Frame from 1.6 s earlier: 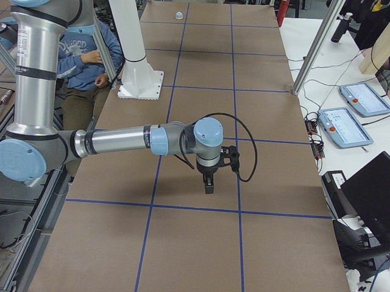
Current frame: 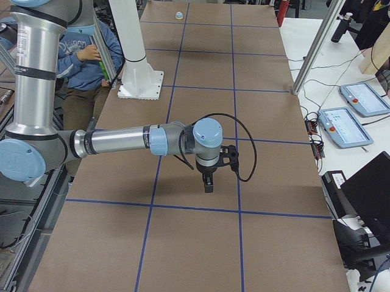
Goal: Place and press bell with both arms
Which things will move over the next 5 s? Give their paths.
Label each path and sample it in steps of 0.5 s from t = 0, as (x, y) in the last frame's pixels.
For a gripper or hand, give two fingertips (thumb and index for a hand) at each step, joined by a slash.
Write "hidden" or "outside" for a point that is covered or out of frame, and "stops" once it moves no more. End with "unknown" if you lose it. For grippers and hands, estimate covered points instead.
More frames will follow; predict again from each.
hand on the left: (96, 47)/(100, 53) (95, 45)/(99, 51) (94, 43)/(98, 49) (93, 41)/(97, 47) (93, 41)/(97, 47) (93, 41)/(97, 47) (93, 41)/(97, 46) (93, 40)/(97, 46) (92, 40)/(97, 45) (91, 39)/(95, 44) (89, 38)/(93, 43)
robot's left gripper: outside outside outside/(197, 2) (191, 3)/(192, 8) (187, 9)/(186, 14) (184, 13)/(183, 17) (182, 14)/(181, 18) (180, 14)/(179, 19) (179, 15)/(178, 20) stops
robot's right gripper: (205, 168)/(208, 189) (205, 168)/(207, 189) (206, 167)/(209, 188) (206, 165)/(210, 185) (206, 163)/(210, 184) (206, 162)/(210, 183) (206, 161)/(211, 181) stops

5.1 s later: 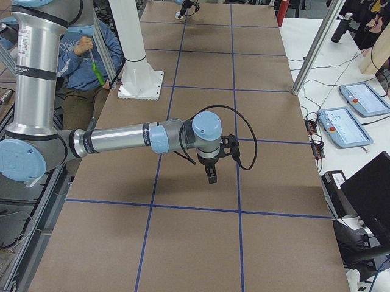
small blue and white bell: (179, 15) (179, 15) (179, 15) (180, 15) (181, 15) (186, 18) (195, 25) (206, 45) (209, 66) (208, 85) (208, 86)
hand on the left: (89, 38)/(93, 43) (90, 42)/(94, 47) (92, 46)/(96, 51) stops
robot's left gripper: (177, 16)/(176, 20) (176, 16)/(175, 20) (176, 16)/(175, 20) (176, 17)/(175, 20) (177, 18)/(176, 21) (179, 16)/(178, 19) (192, 27)/(191, 30) (205, 51)/(205, 57) (209, 77)/(209, 82) (204, 86)/(204, 92) (204, 86)/(204, 92)
robot's right gripper: (207, 159)/(211, 179) (207, 158)/(211, 178) (207, 158)/(211, 178) (207, 158)/(211, 179) (205, 159)/(209, 179) (204, 160)/(208, 180) (204, 161)/(208, 181) (203, 163)/(206, 184) (202, 166)/(205, 187) stops

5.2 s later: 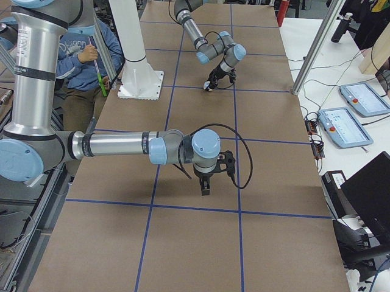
robot's left gripper: (204, 86)/(204, 92) (204, 86)/(204, 92) (207, 83)/(207, 91) (215, 65)/(215, 71) (215, 36)/(215, 41) (217, 17)/(216, 21) (217, 9)/(215, 14) stops
robot's right gripper: (202, 169)/(204, 190) (202, 169)/(205, 190) (203, 168)/(205, 188) (213, 145)/(216, 164) (221, 107)/(223, 123) (210, 86)/(210, 97) (206, 86)/(206, 87) (208, 84)/(208, 84) (209, 84)/(209, 84) (209, 85)/(209, 85) (209, 82)/(209, 82)

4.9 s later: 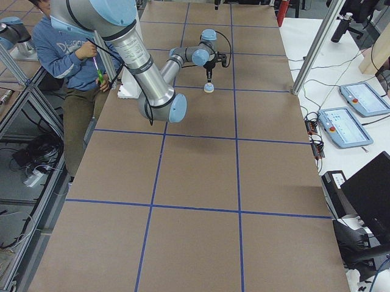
hand on the left: (93, 42)/(97, 48) (93, 43)/(97, 49) (87, 41)/(91, 44) (82, 39)/(84, 39) (76, 37)/(77, 35) stops
robot's left gripper: (217, 8)/(214, 13) (217, 8)/(214, 13) (215, 7)/(213, 12) (214, 4)/(211, 9) outside/(207, 1) outside outside outside outside outside outside
robot's right gripper: (209, 83)/(209, 83) (211, 80)/(211, 80) (214, 93)/(214, 94) (215, 110)/(217, 122) (208, 142)/(211, 160) (202, 164)/(205, 184) (196, 170)/(198, 190) (196, 171)/(199, 192) (198, 171)/(201, 192) stops

